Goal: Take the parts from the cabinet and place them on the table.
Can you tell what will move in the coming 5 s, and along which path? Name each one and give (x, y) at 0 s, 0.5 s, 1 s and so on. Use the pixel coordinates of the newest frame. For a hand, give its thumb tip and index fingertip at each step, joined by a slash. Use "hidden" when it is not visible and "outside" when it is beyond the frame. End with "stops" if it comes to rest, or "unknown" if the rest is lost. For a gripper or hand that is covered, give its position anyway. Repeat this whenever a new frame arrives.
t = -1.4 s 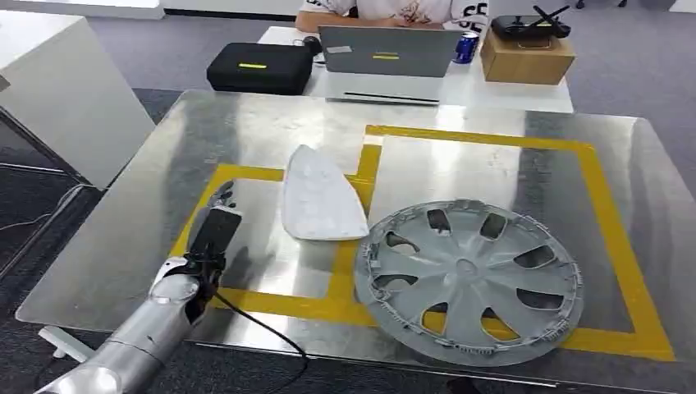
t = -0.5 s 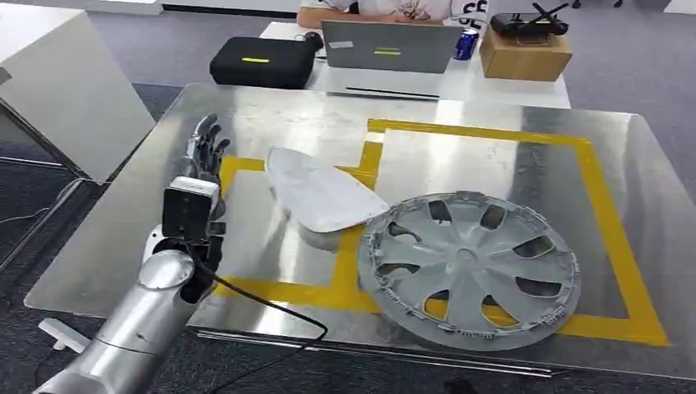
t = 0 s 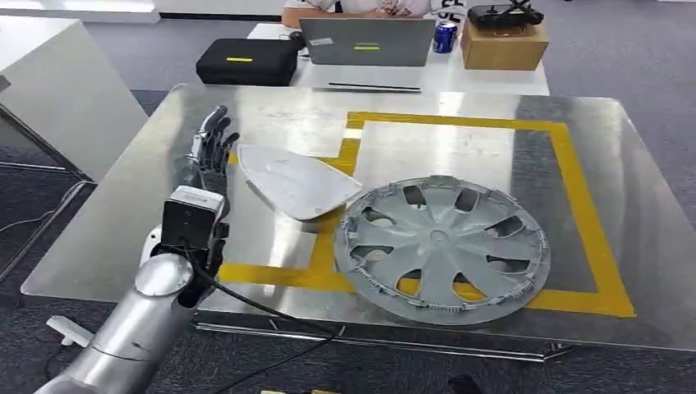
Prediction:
white plastic mirror cover: (297, 183) (302, 159) (308, 134) (311, 112) (310, 92) (313, 80) (316, 77) (310, 73) (289, 71) (238, 73) (173, 82)
left robot hand: (223, 107)/(228, 120) (230, 110)/(235, 123) (236, 113)/(242, 126) (247, 124)/(249, 140) (262, 149)/(259, 170) (275, 170)/(268, 193) (279, 188)/(273, 210) (257, 219)/(254, 240) (228, 243)/(227, 262) outside outside

